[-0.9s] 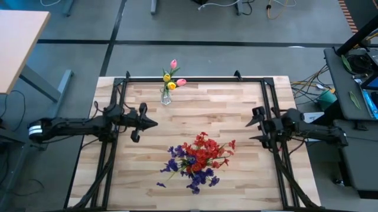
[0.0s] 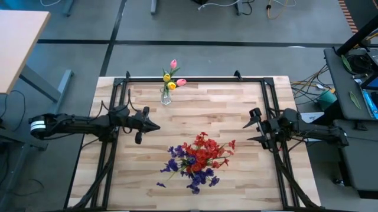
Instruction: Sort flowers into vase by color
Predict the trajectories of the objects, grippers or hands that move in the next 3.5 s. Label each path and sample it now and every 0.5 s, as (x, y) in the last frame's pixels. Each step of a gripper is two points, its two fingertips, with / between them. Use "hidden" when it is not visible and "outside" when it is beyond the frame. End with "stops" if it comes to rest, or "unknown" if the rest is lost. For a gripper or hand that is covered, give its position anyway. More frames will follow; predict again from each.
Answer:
robot's left gripper: (160, 128)/(160, 128) (150, 127)/(150, 127) (148, 132)/(148, 132) stops

